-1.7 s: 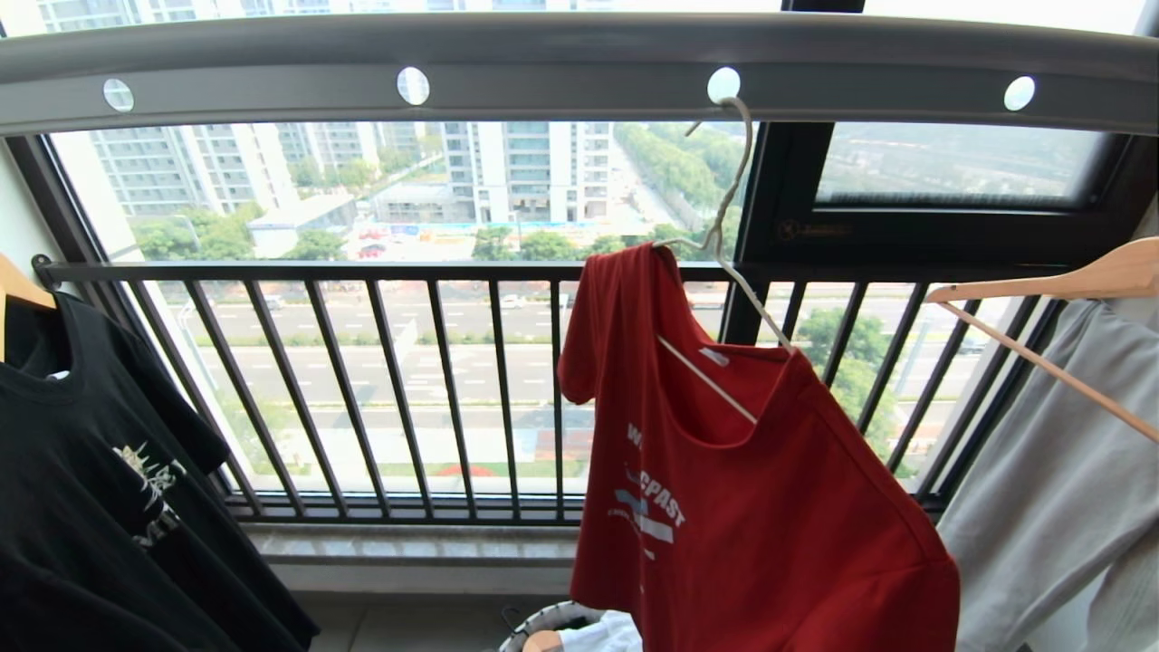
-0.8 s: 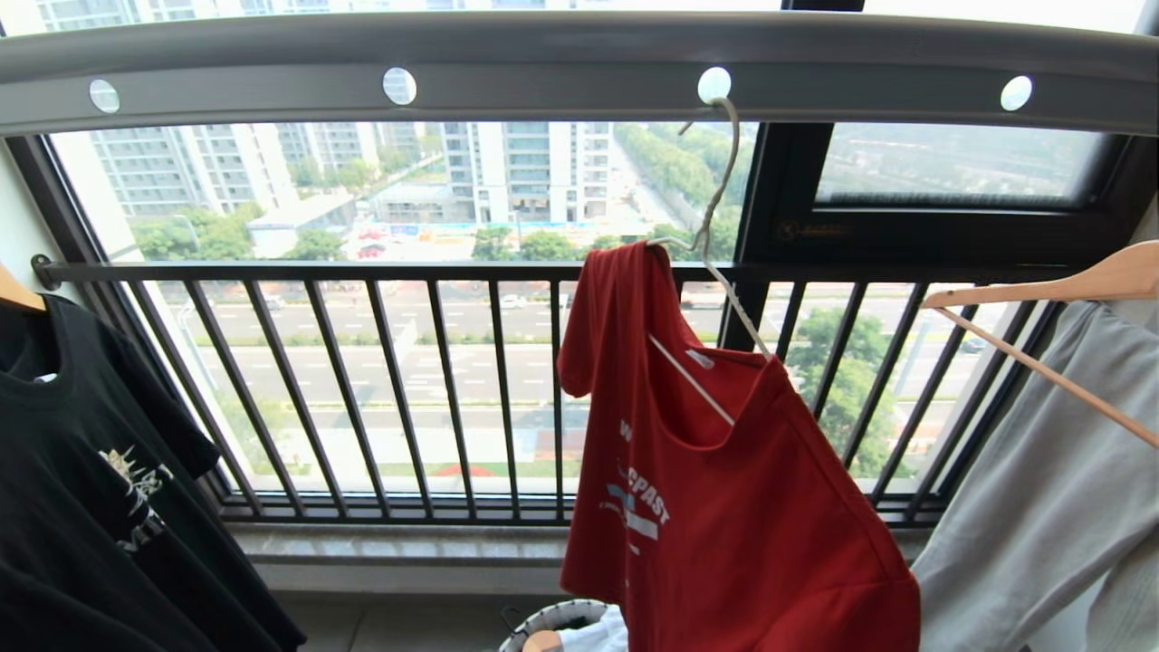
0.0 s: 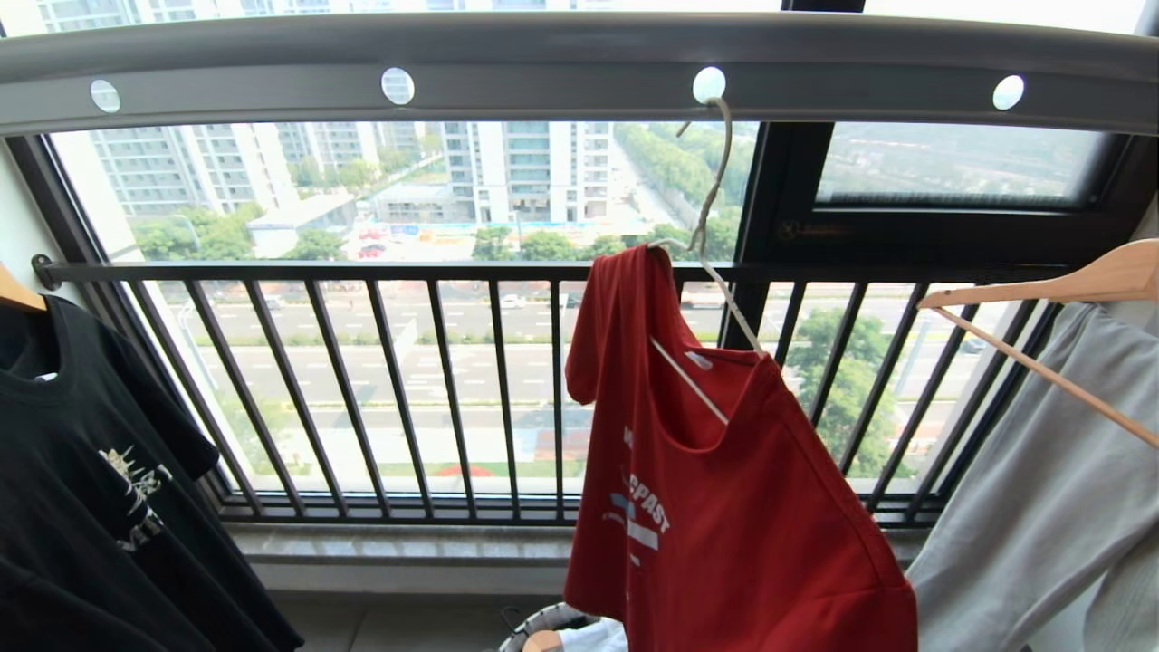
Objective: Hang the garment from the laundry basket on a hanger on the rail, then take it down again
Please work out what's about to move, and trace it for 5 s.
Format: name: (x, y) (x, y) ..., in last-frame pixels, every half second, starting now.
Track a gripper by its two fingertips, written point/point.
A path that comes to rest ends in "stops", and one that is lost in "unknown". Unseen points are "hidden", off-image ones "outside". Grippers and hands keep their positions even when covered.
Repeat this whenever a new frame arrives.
red T-shirt: (724, 493) (719, 491) (730, 491) (732, 491) (714, 491) (707, 491) (712, 487) (722, 482) (732, 480) (739, 480) (747, 480)
white wire hanger: (728, 324) (726, 322) (734, 321) (734, 322) (722, 322) (716, 322) (722, 318) (732, 311) (742, 306) (751, 303) (759, 299)
robot's right gripper: outside (1083, 267)/(1137, 252) (846, 201)/(966, 200) (744, 226)/(876, 229) (679, 238)/(807, 243) (657, 233)/(784, 232) (683, 259)/(744, 257) (704, 253)/(710, 252) (712, 244)/(718, 244) stops

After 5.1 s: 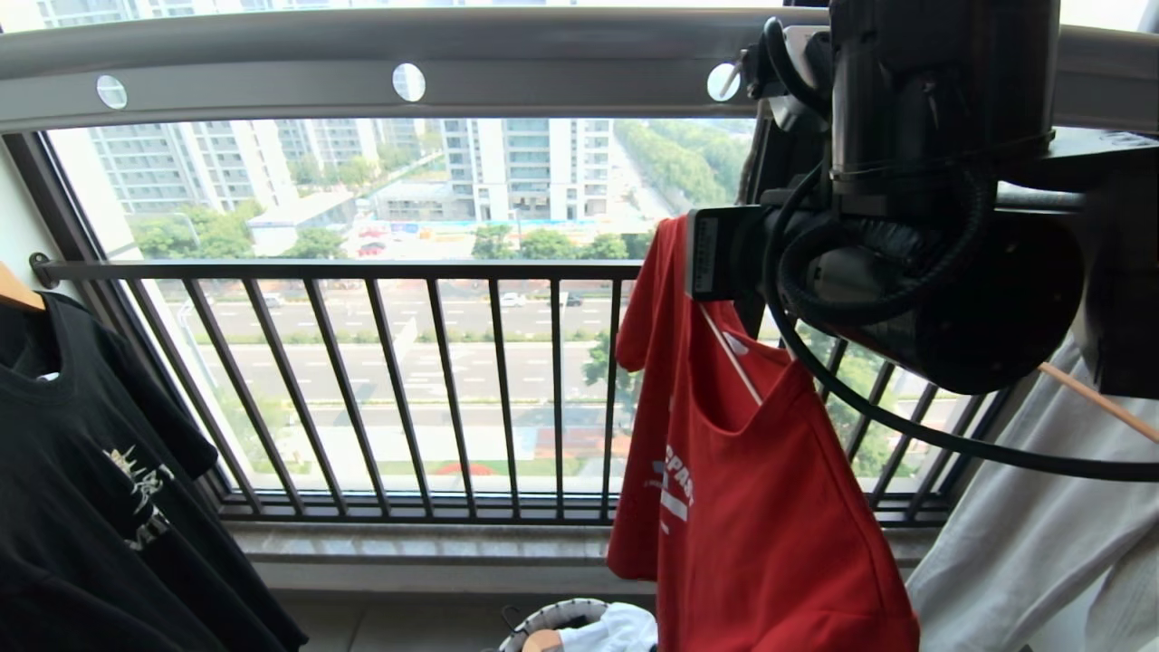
red T-shirt: (748, 480) (769, 486) (790, 492) (766, 536) (719, 553) (705, 557) (687, 548) stops
white wire hanger: (761, 299) (790, 307) (820, 316) (807, 395) (767, 424) (748, 434) (721, 425) (718, 426) (714, 429) (706, 431) (699, 433)
robot's left gripper: outside outside outside outside outside outside outside (71, 616)/(75, 618) (361, 477)/(364, 479) (480, 437)/(513, 452) (490, 387)/(582, 404)
robot's right gripper: (720, 239)/(726, 238) (725, 218)/(732, 217) (754, 226)/(761, 226) (728, 325)/(734, 323) (696, 343)/(701, 340) (684, 362)/(689, 359) (662, 359)/(667, 356) (664, 362)/(668, 359) (663, 360)/(668, 358) (657, 358)/(661, 356) (639, 371)/(644, 368)

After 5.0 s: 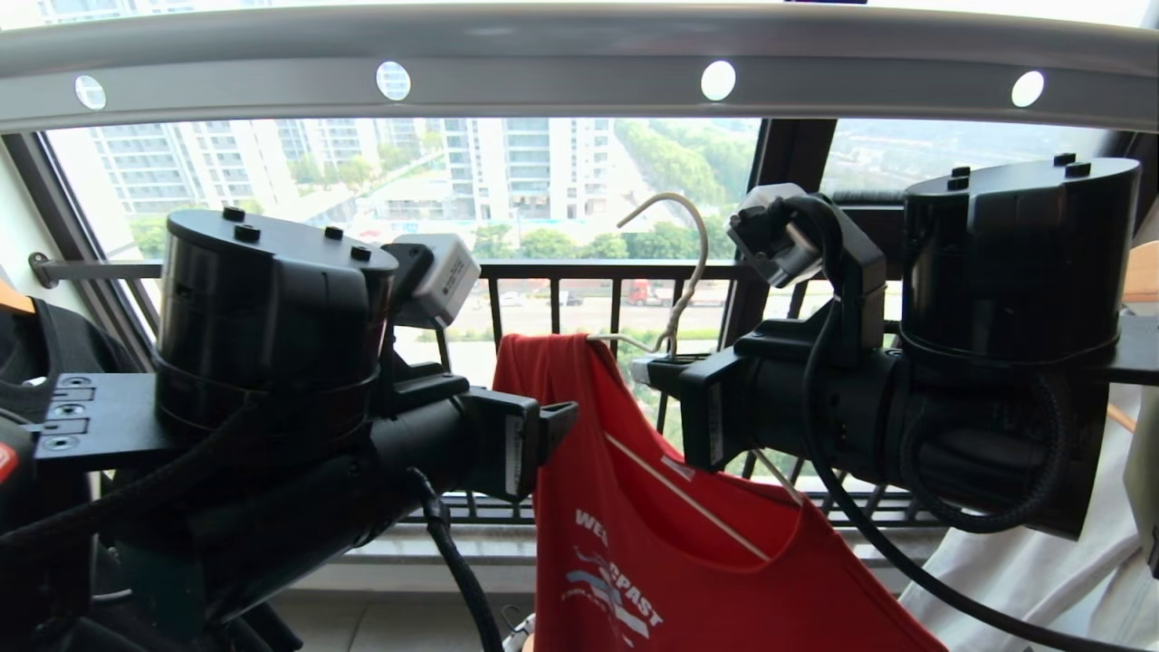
red T-shirt: (685, 551) (679, 554) (681, 554) (682, 554) (677, 551) (682, 549) (683, 549) (661, 547) (643, 532) (627, 517) (628, 511)
robot's left gripper: (490, 387)/(582, 404) (498, 403)/(605, 425) (484, 384)/(598, 403) (471, 374)/(588, 393) (447, 356)/(567, 374) (442, 355)/(561, 372) (471, 358)/(527, 366) (472, 331)/(476, 332) (449, 320)/(453, 320) (427, 296)/(429, 295) (421, 283)/(424, 281)

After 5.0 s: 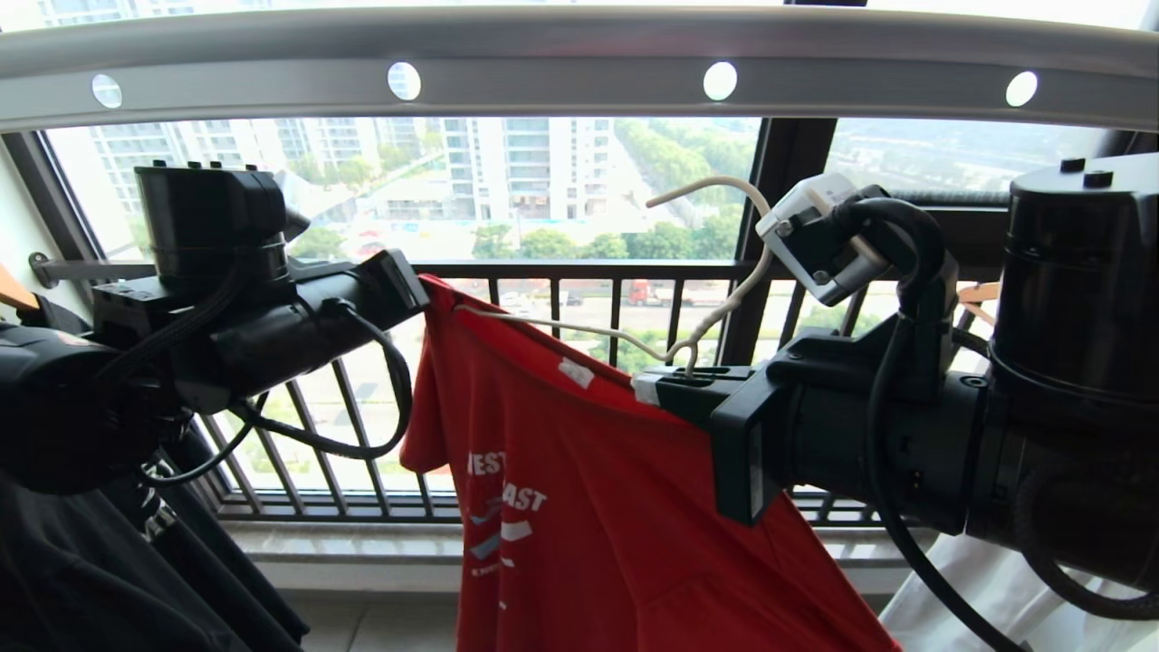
red T-shirt: (628, 511) (644, 519) (637, 520) (619, 503) (619, 494) (626, 488) (626, 496) (613, 494) stops
white wire hanger: (690, 418) (688, 408) (666, 366) (662, 349) (654, 344) (659, 342) (667, 348) (663, 353) (658, 365) (652, 376) (646, 373)
robot's left gripper: (421, 283)/(424, 281) (447, 317)/(449, 316) (468, 326)/(471, 325) (433, 296)/(436, 295) (412, 284)/(415, 283) (422, 272)/(424, 271) (435, 284)/(437, 283) (421, 286)/(423, 284) (432, 281)/(433, 279) (429, 276)/(431, 274) (435, 288)/(437, 285)
robot's right gripper: (645, 391)/(650, 387) (644, 384)/(649, 381) (635, 336)/(640, 333) (638, 321)/(643, 319) (640, 321)/(646, 319) (641, 324)/(646, 322) (646, 319)/(651, 317) (644, 328)/(649, 326) (640, 341)/(645, 338) (626, 366)/(631, 363) (622, 365)/(627, 362)

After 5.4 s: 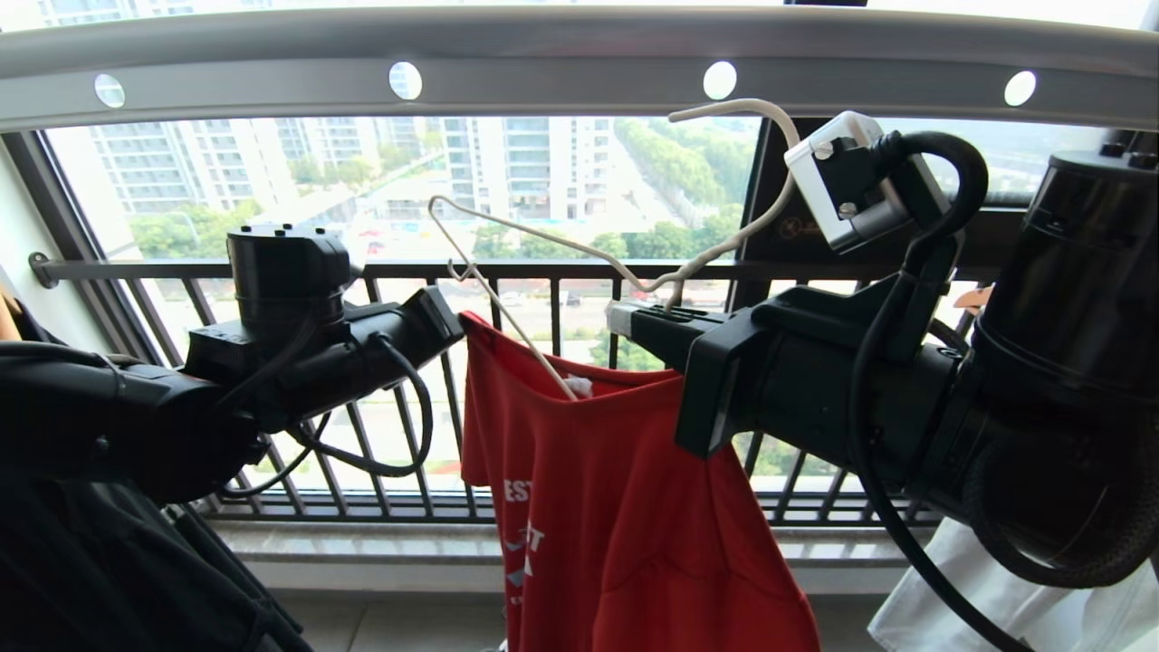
red T-shirt: (621, 516) (624, 534) (546, 543) (512, 558) (541, 580) (502, 600) (516, 608) (529, 616) (536, 626) (544, 636) (547, 641)
white wire hanger: (643, 331) (635, 309) (632, 269) (639, 299) (688, 313) (719, 300) (726, 299) (728, 302) (723, 310) stops
robot's left gripper: (466, 317)/(468, 316) (491, 335)/(493, 334) (513, 366)/(516, 365) (518, 382)/(521, 382) (499, 429)/(501, 430) (493, 484)/(496, 484) (525, 519)/(527, 520) (523, 537)/(529, 540) (503, 532)/(545, 553) (496, 494)/(541, 514) (487, 429)/(490, 430)
robot's right gripper: (614, 321)/(619, 319) (609, 302)/(615, 301) (611, 239)/(616, 238) (614, 278)/(619, 276) (664, 289)/(669, 287) (696, 276)/(701, 274) (708, 277)/(713, 274) (704, 280)/(709, 277) (701, 283)/(706, 280) (698, 288)/(703, 286) (692, 316)/(696, 313)

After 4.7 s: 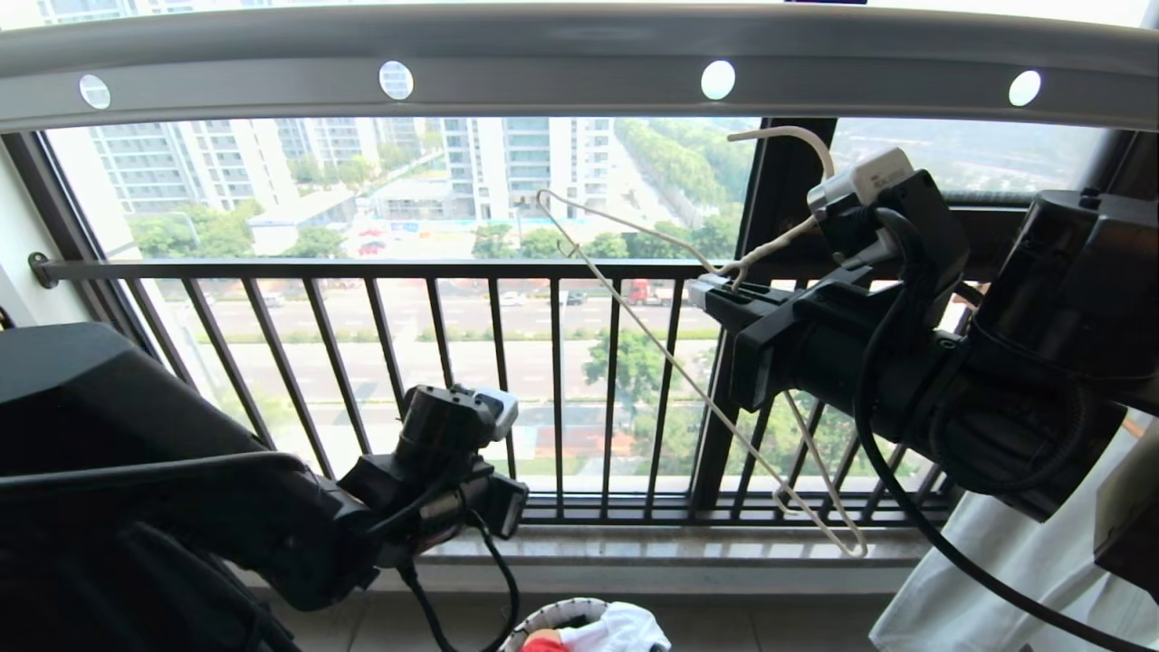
white wire hanger: (715, 322) (730, 309) (747, 288) (758, 279) (764, 272) (768, 268) (765, 279) (744, 300) (716, 323) (732, 331) (742, 335)
robot's left gripper: (495, 469)/(524, 481) (446, 383)/(449, 384) (317, 269)/(322, 270) (218, 200)/(222, 200) (177, 172)/(181, 172) (164, 166)/(168, 166) (148, 157)/(152, 157) (147, 156)/(150, 157) (160, 162)/(163, 162) (191, 182)/(195, 183) (250, 226)/(254, 226)
robot's right gripper: (695, 295)/(700, 292) (690, 292)/(695, 289) (715, 250)/(721, 247) (724, 249)/(730, 246) (731, 231)/(736, 228) (727, 215)/(732, 212) (723, 246)/(727, 242) (707, 258)/(727, 241) (685, 287)/(751, 229) (706, 328)/(796, 239) (820, 334)/(891, 264)

